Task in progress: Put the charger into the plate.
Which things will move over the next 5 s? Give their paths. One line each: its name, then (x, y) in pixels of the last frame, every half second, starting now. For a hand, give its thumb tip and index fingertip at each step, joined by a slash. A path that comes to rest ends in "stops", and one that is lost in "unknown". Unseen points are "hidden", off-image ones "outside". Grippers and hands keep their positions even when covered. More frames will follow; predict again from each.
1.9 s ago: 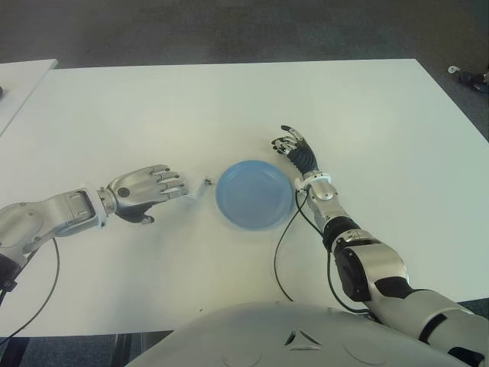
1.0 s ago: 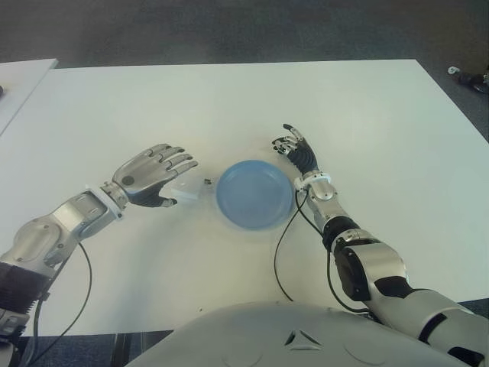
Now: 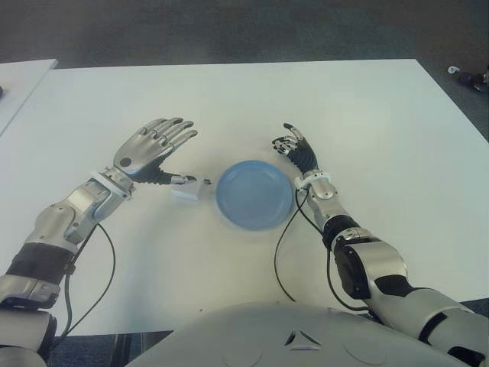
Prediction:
left robot hand: (196, 180)/(197, 133) (196, 176)/(197, 137) (194, 181)/(199, 152) (193, 190)/(199, 160) (192, 196)/(201, 164) (189, 199)/(202, 165) (187, 201)/(200, 166) (188, 197)/(200, 163) (190, 191)/(200, 158) (191, 184)/(201, 151) (191, 185)/(202, 151)

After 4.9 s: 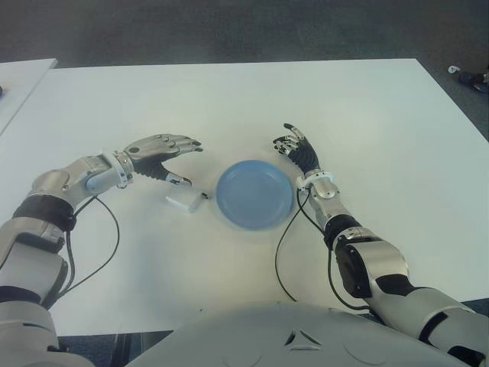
left robot hand: (191, 183)/(202, 150) (189, 192)/(202, 157) (188, 202)/(203, 167) (187, 210)/(204, 176) (186, 214)/(203, 180) (186, 215)/(203, 181) stops

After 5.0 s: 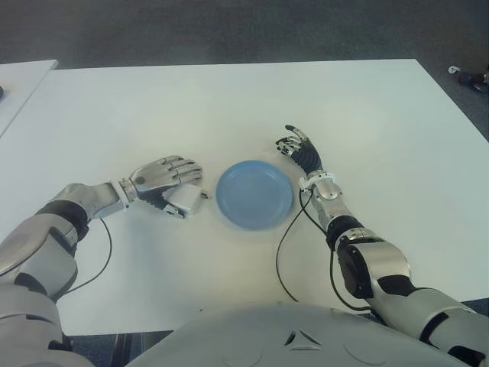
white charger: (184, 198) (186, 196) (190, 200) (188, 207) (188, 207) (184, 187) (180, 168) (178, 154) (188, 151) (208, 151) (230, 162)
left robot hand: (184, 217)/(201, 178) (189, 213)/(193, 180) (193, 218)/(196, 183) (189, 226)/(195, 190) (188, 226)/(195, 190) (186, 207)/(189, 171) (184, 188)/(184, 151) (185, 174)/(179, 138) (195, 171)/(188, 135) (215, 169)/(208, 136) (235, 178)/(228, 146)

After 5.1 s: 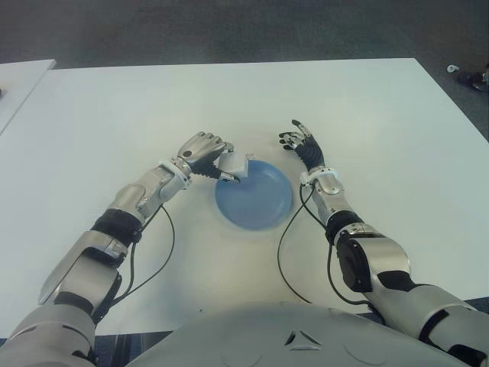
white charger: (234, 164) (238, 168) (242, 173) (245, 179) (247, 185) stops
left robot hand: (239, 180)/(232, 149) (244, 184)/(237, 152) (247, 186)/(241, 153) (247, 187)/(245, 150) (246, 187)/(250, 148) (241, 184)/(246, 141) (207, 146)/(196, 105) (200, 146)/(190, 115) (193, 145)/(185, 125) (190, 145)/(183, 132) (203, 144)/(193, 128)

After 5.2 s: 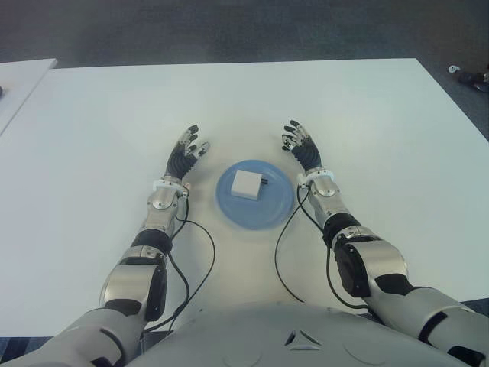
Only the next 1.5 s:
right robot hand: (283, 137)/(291, 122) (294, 141)/(301, 124) (305, 145)/(311, 126) (312, 147)/(317, 128)

